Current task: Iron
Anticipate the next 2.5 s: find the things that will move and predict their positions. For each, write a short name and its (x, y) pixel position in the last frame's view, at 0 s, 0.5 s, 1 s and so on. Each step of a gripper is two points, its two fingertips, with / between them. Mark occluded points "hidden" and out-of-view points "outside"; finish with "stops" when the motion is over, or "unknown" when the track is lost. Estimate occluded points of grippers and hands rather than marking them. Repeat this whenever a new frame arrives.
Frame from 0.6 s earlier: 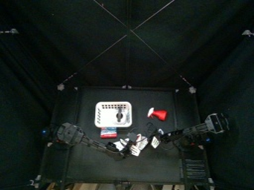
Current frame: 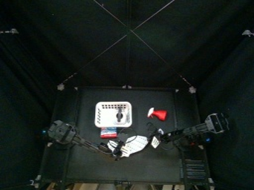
small toy iron: (119, 144) (119, 146) (119, 148) (120, 148) (125, 145) (130, 142)
robot's left gripper: (120, 144)/(124, 147) (115, 148)/(119, 150) (117, 149)/(121, 151) (122, 148)/(125, 150) (129, 146)/(132, 148) (135, 145)/(139, 147)

